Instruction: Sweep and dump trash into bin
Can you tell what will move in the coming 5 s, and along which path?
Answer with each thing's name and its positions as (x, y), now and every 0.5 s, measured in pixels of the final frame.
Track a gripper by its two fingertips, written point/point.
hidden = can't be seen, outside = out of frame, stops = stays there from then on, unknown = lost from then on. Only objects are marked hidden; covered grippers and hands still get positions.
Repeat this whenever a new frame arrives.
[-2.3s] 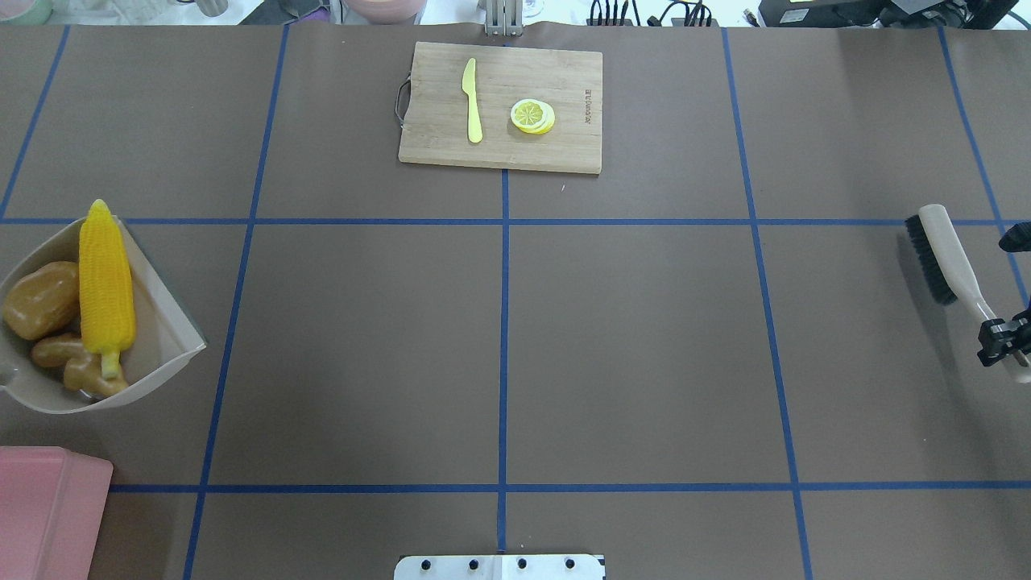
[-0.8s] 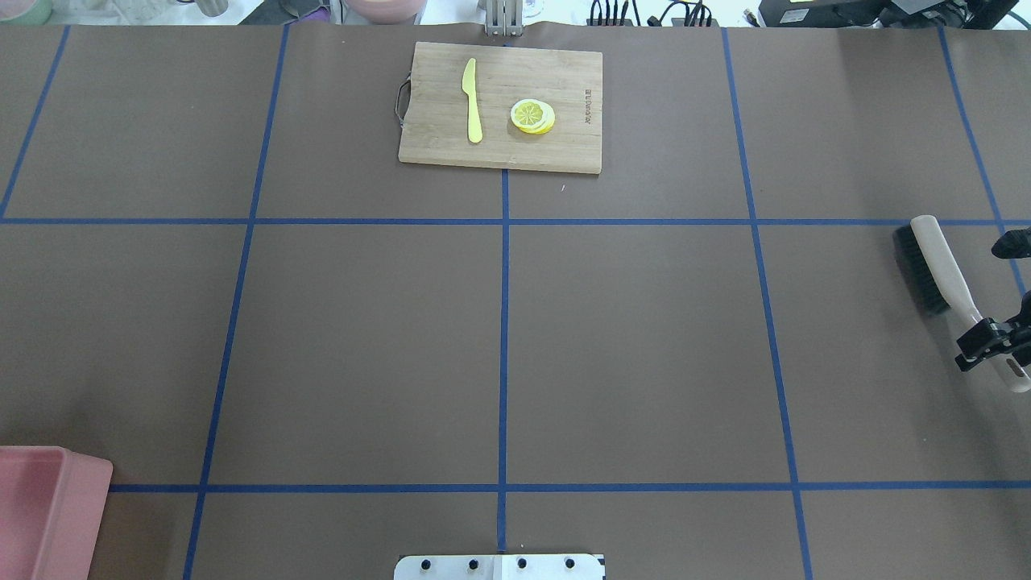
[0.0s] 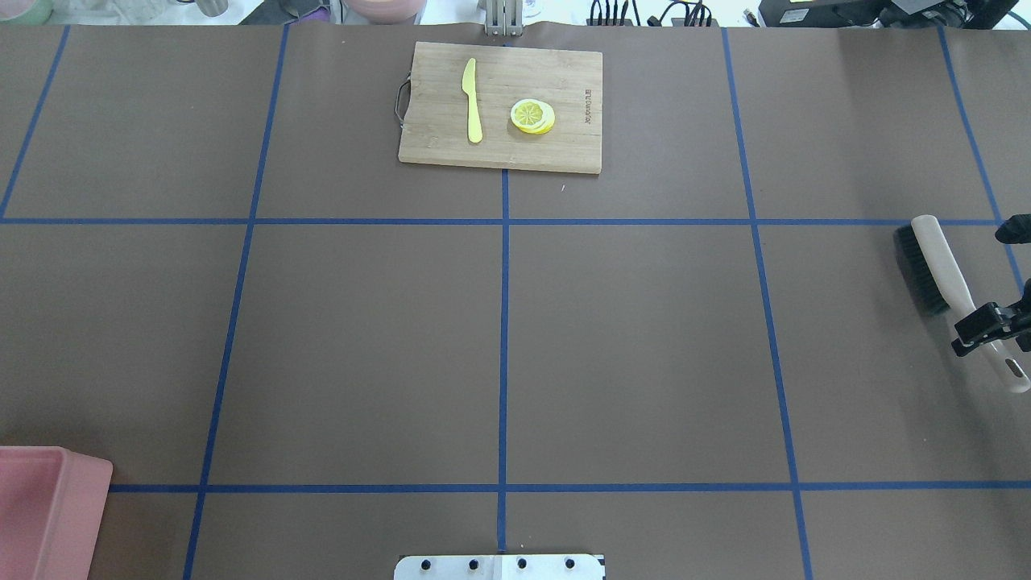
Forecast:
brown potato: hidden hidden hidden hidden hidden (2, 525) (17, 495) hidden (0, 503) stops
robot's right gripper: (954, 351)/(1014, 346) (950, 345)/(1008, 340) (942, 338)/(1000, 333) (935, 331)/(992, 326) (922, 320)/(979, 316) (924, 301)/(981, 297) (969, 248)/(1029, 246) (1029, 212)/outside outside outside outside

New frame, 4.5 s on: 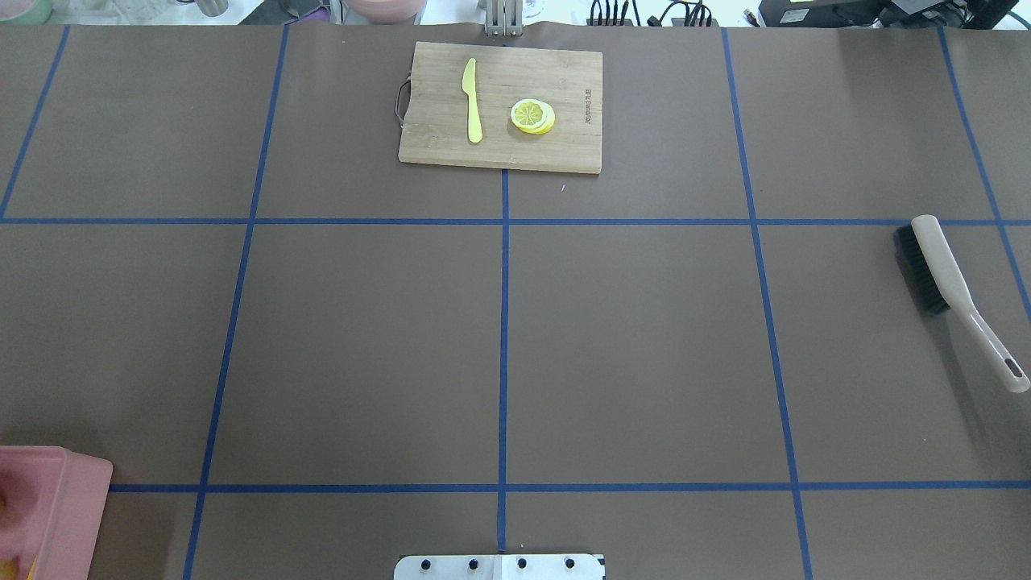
white dustpan: hidden hidden hidden (137, 360) (267, 308) (342, 283) (374, 282) (376, 297) stops
robot's left gripper: outside outside outside outside (155, 331)/(155, 332) (254, 282)/(254, 283) (289, 265)/(288, 265) (296, 279)/(296, 280) (285, 253)/(273, 302) (152, 225)/(154, 287) outside/(16, 214)

